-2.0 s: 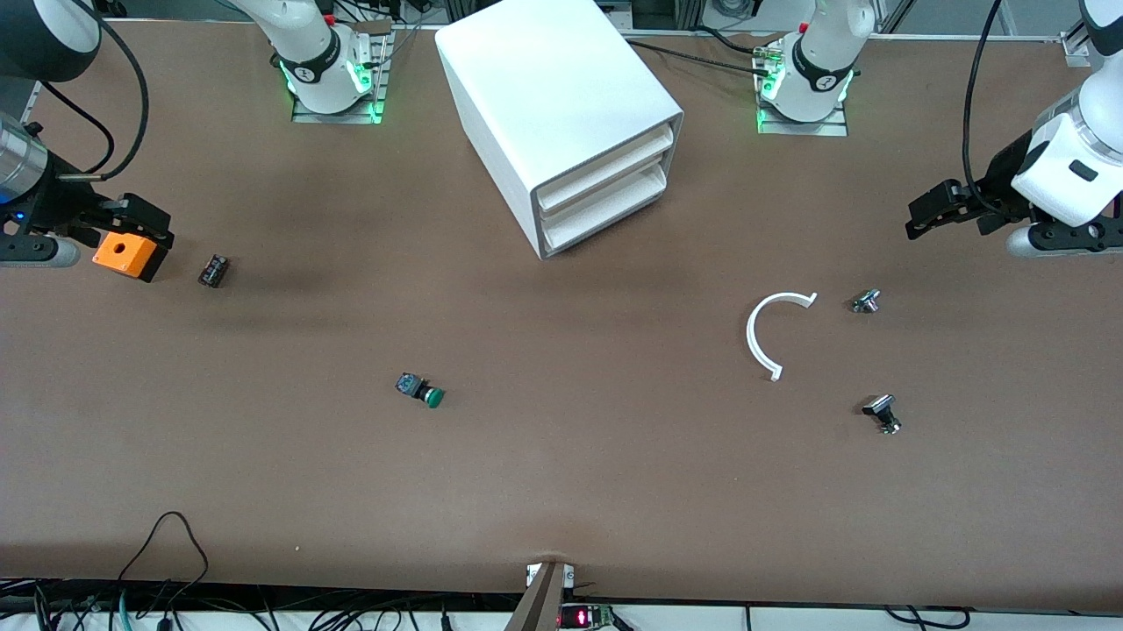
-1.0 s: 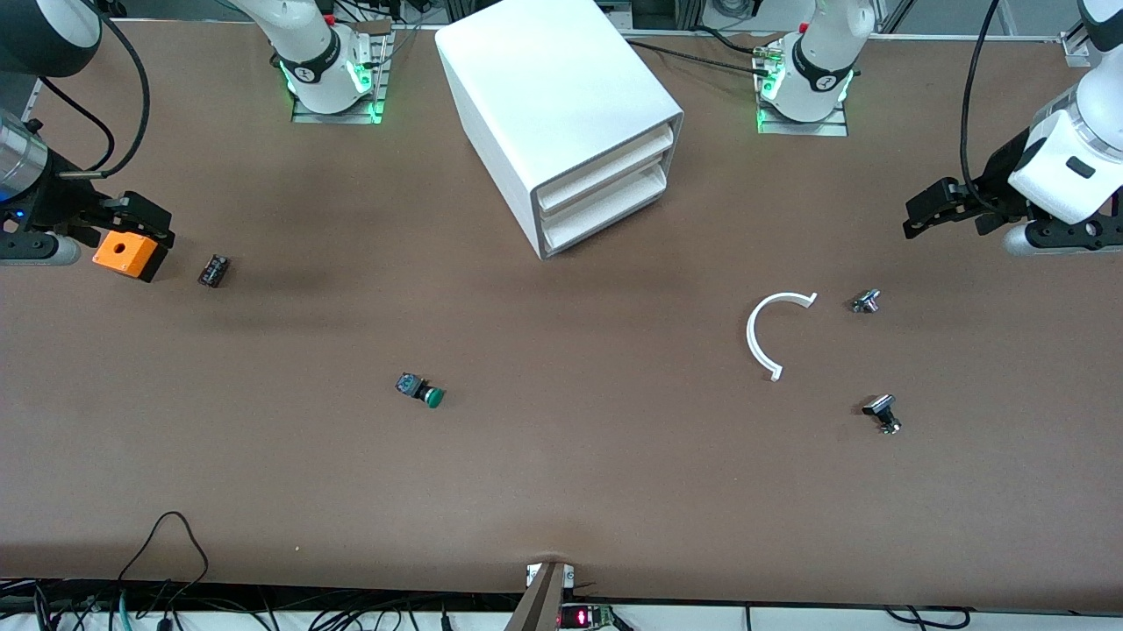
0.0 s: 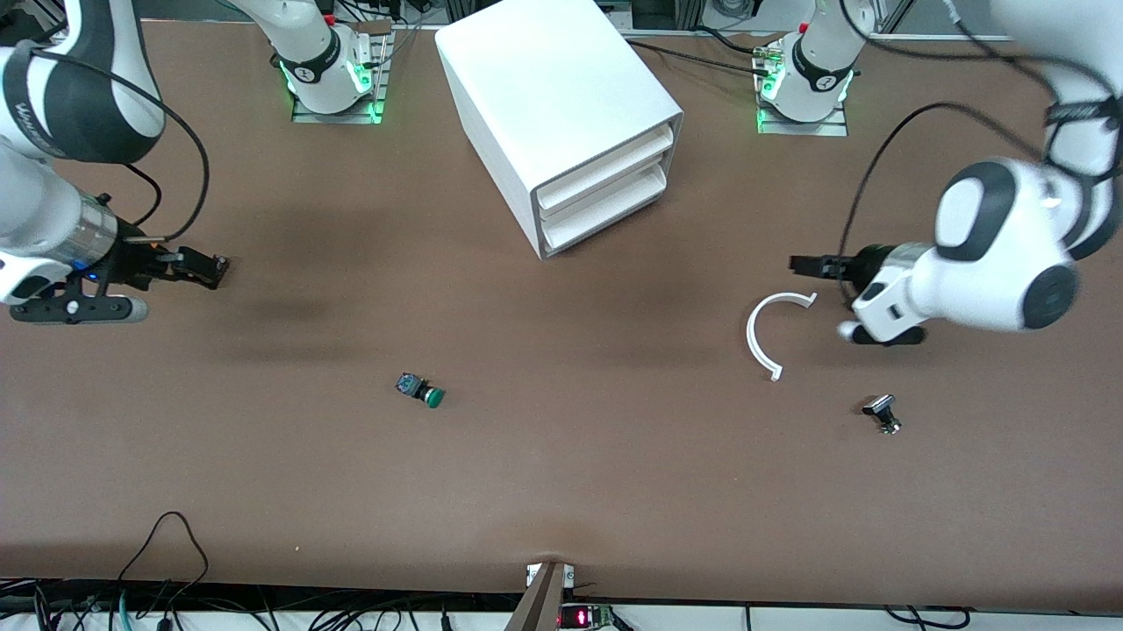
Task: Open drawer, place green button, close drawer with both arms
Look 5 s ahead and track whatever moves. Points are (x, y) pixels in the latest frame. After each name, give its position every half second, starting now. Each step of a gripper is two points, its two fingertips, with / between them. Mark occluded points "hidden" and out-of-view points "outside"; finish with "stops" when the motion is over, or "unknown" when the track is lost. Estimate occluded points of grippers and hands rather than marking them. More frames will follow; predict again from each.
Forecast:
green push button: (419, 389) (419, 389) (419, 389) (419, 389) (419, 389) (419, 389) (419, 389) (419, 389) (426, 395) (439, 403) (493, 372)
white drawer: (574, 174) (574, 174) (574, 174) (582, 182) (613, 218) (631, 240) stops
robot's left gripper: (790, 261)/(835, 263) (661, 250)/(692, 248) (613, 207)/(639, 205) (616, 198)/(630, 199) (668, 256)/(677, 257) (685, 274)/(703, 276) (809, 301)/(843, 312) (916, 225)/(977, 239) (931, 211)/(999, 215) stops
robot's right gripper: (150, 285)/(212, 284) (212, 323)/(271, 318) (291, 344)/(344, 331) (335, 374)/(379, 347) (376, 387)/(412, 353) (389, 396)/(422, 362) (392, 395)/(421, 365) (401, 394)/(422, 372) (407, 396)/(421, 380) (417, 405)/(433, 388) (473, 378)/(487, 358)

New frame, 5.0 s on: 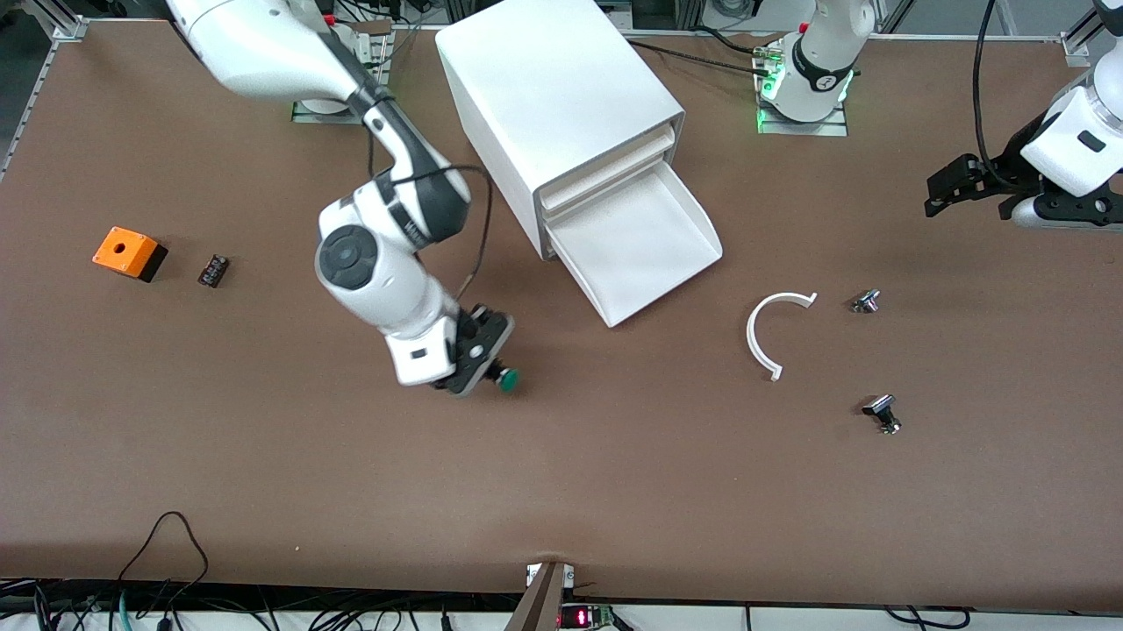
green push button: (495, 372) (603, 291) (630, 259) stops
robot's left gripper: (929, 211)/(997, 214) (928, 211)/(996, 214) (928, 211)/(996, 214) (928, 210)/(996, 213) (930, 211)/(999, 213) (928, 212)/(998, 214) (927, 221)/(995, 224) (907, 248)/(972, 251) (860, 289)/(917, 291) (727, 315)/(773, 297) (681, 324)/(720, 302)
robot's right gripper: (477, 376)/(490, 356) (583, 305)/(588, 283) (625, 268)/(622, 248) (623, 269)/(617, 251) (628, 273)/(619, 239) (621, 294)/(625, 248) (542, 342)/(574, 294) (425, 376)/(483, 354) (313, 348)/(372, 358) (149, 329)/(210, 350) (91, 278)/(158, 287)

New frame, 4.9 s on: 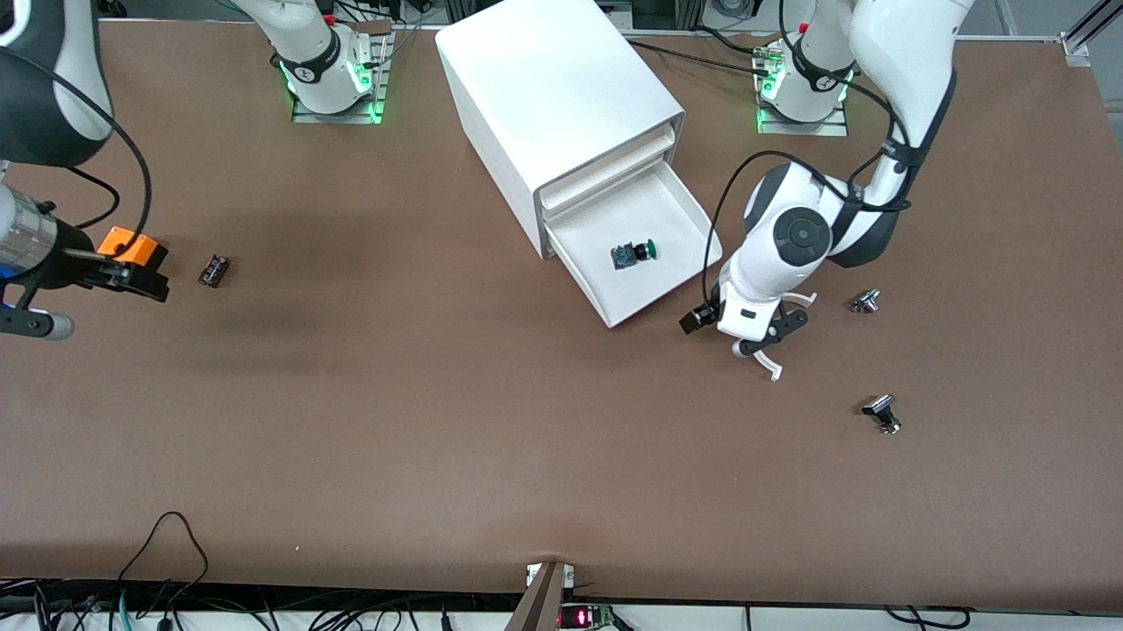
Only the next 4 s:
green push button: (633, 252) (633, 252) (615, 233) hidden hidden hidden hidden hidden hidden
white drawer: (632, 240) (631, 239) (612, 217) (575, 174) stops
robot's left gripper: (692, 327)/(731, 305) (663, 314)/(701, 292) (640, 286)/(678, 265) (605, 235)/(644, 217) (594, 219)/(634, 202) (621, 247)/(659, 225) (739, 299)/(776, 271) (899, 234)/(956, 221) (922, 207)/(991, 194)
robot's right gripper: (97, 284)/(163, 296) (103, 269)/(168, 273) (111, 246)/(175, 248) (111, 250)/(175, 252) (101, 250)/(166, 253) stops

